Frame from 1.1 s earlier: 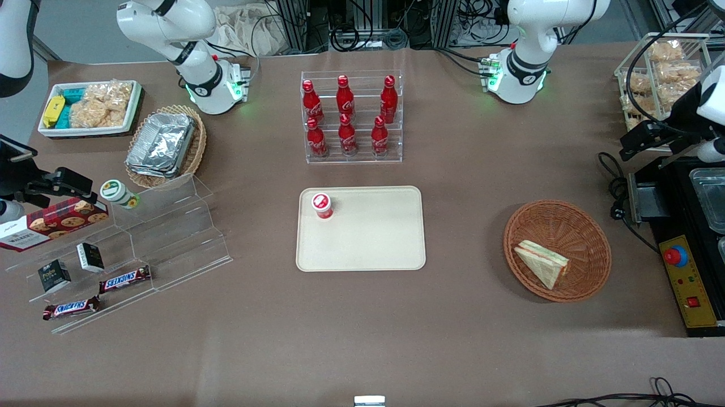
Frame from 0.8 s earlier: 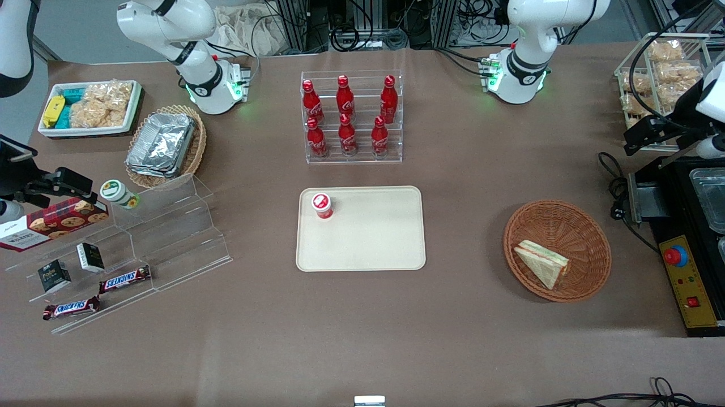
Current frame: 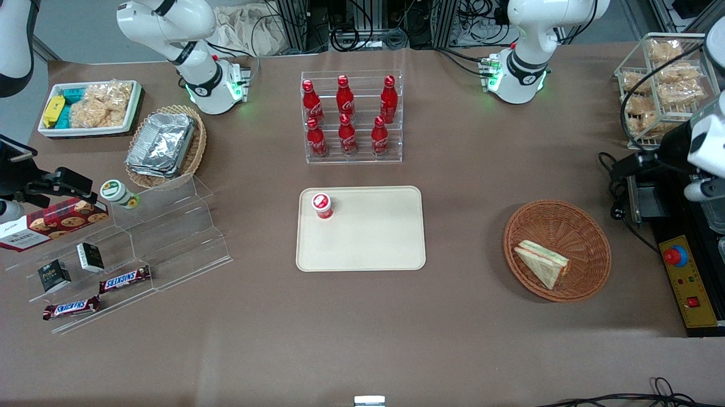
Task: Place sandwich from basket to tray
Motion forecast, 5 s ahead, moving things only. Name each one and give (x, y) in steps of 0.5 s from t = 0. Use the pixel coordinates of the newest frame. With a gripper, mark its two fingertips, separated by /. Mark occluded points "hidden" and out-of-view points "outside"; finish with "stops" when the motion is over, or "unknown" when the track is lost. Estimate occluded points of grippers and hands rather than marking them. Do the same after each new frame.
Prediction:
wrapped triangular sandwich: (543, 263) (543, 263) (543, 263) (543, 263) (544, 262) (549, 259) (591, 198) (562, 127) (468, 124) (413, 181) (403, 223)
gripper: (615, 185)/(654, 177) (596, 235)/(626, 218) (573, 271)/(595, 252) (556, 285)/(573, 265) (547, 283)/(560, 268) (561, 272)/(567, 267) (605, 214)/(612, 211) (577, 132)/(586, 129) (458, 119)/(466, 117) (404, 202)/(410, 200) (400, 236)/(405, 234)

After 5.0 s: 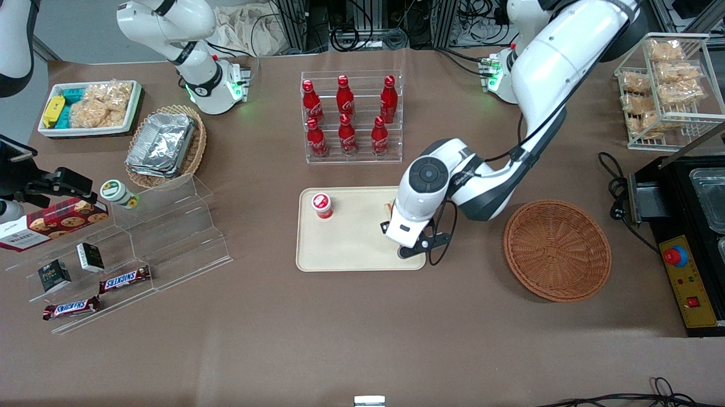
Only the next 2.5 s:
gripper: (400, 236)/(405, 234) (398, 244)/(407, 241) (408, 251)/(437, 234) (477, 235)/(507, 211) (544, 222)/(581, 204) (603, 207)/(647, 196)

